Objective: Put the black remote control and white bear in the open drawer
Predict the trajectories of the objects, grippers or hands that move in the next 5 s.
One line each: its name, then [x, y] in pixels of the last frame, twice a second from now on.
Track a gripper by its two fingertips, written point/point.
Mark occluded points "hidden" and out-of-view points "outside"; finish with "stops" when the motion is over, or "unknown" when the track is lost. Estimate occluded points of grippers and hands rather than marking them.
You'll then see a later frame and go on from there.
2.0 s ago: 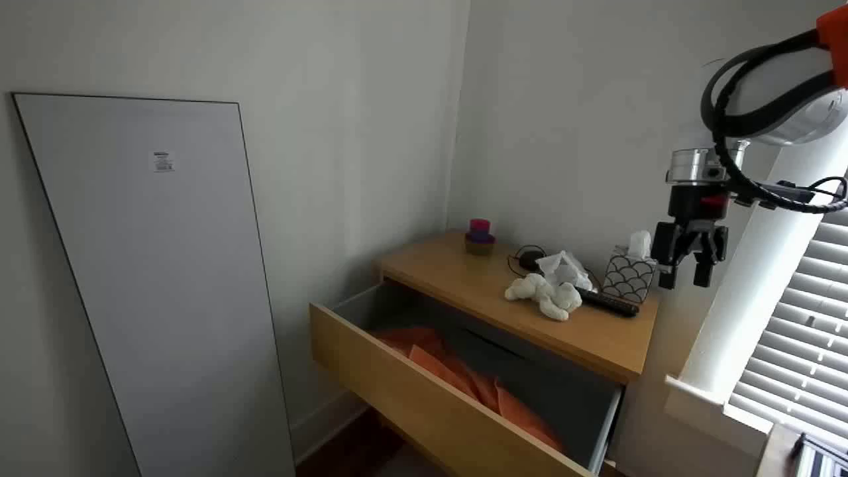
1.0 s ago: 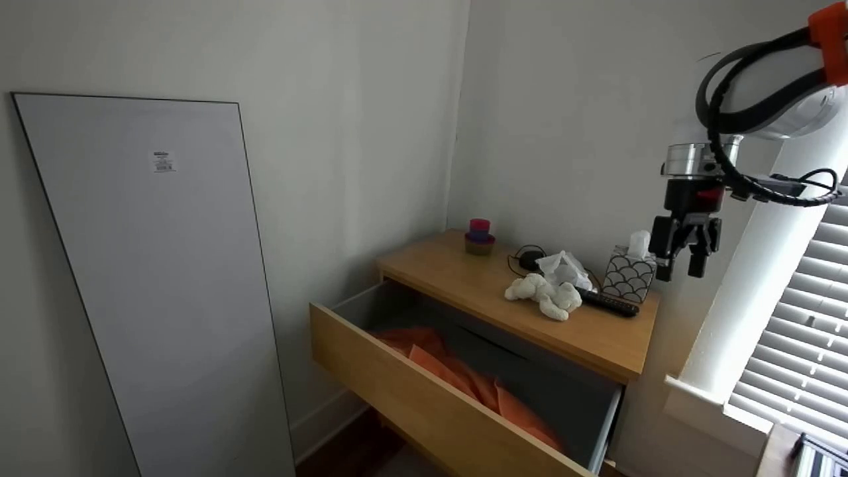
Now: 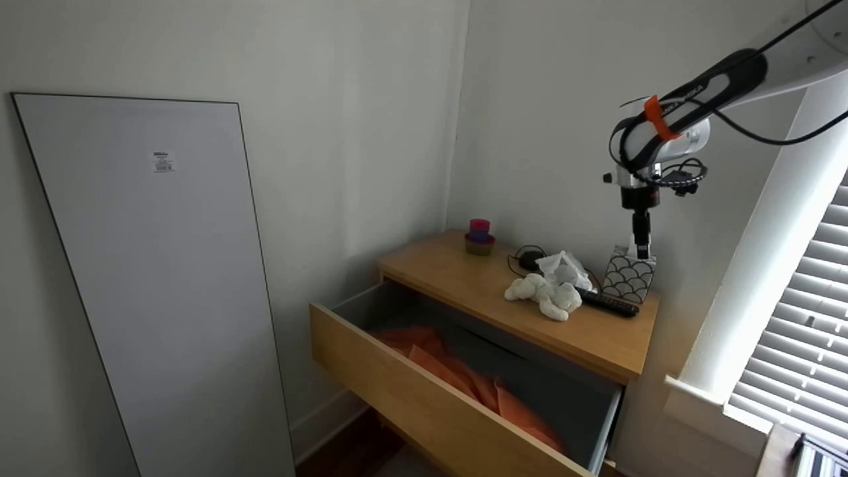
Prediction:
black remote control: [603, 301] [603, 301] [603, 301] [603, 301] [603, 301] [602, 299] [601, 296] [604, 288] [595, 294] [584, 306] [570, 313]
gripper: [643, 246]/[643, 258] [635, 249]/[636, 261] [622, 273]/[621, 287] [617, 288]/[617, 300] [611, 295]/[611, 306] [604, 300]/[603, 308] [601, 297]/[600, 305] [611, 290]/[613, 296] [603, 293]/[607, 296] [585, 316]/[589, 318] [580, 316]/[585, 319]

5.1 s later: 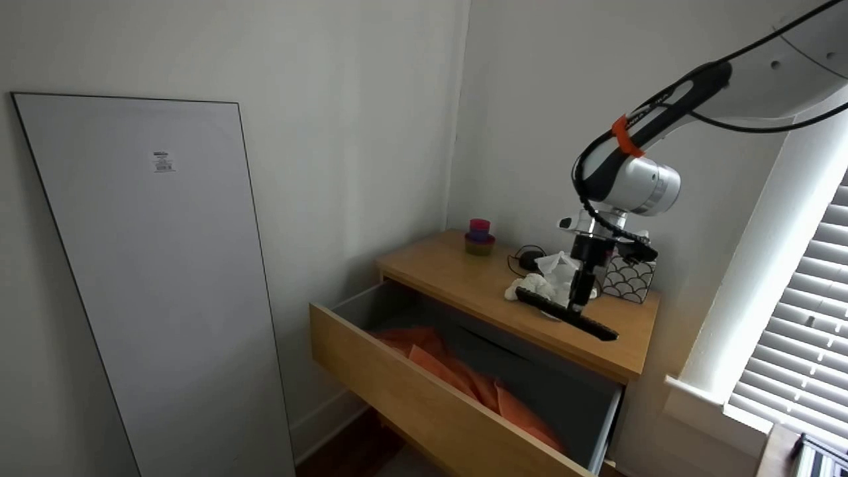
black remote control: [566, 314] [531, 340] [511, 364] [501, 389] [493, 408] stops
gripper: [571, 318]/[573, 322] [536, 344]/[531, 350] [519, 365]/[509, 373] [510, 385]/[501, 396] [506, 378]/[491, 395] [508, 336]/[497, 355] [536, 296]/[542, 314] [563, 262]/[575, 275] [565, 264]/[570, 275] [548, 273]/[545, 285] [548, 278]/[541, 290]

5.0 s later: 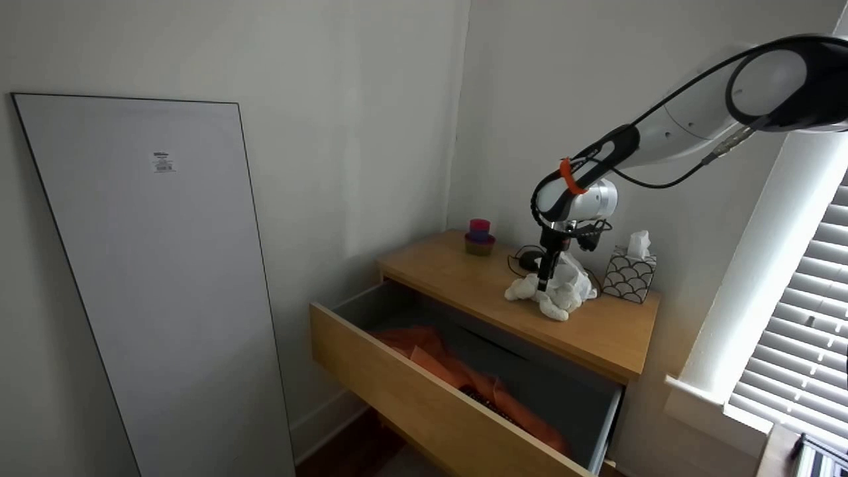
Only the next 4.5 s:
white teddy bear: [545, 295] [544, 296] [532, 293] [514, 288] [484, 303] [461, 328] [447, 346] [434, 369] stops
gripper: [548, 278]/[541, 290] [543, 288]/[537, 297] [532, 293]/[530, 296] [507, 283]/[507, 284] [475, 293]/[474, 295] [454, 320]/[453, 322] [444, 334]/[440, 338] [448, 324]/[437, 337] [491, 305]/[480, 321] [536, 284]/[530, 301]

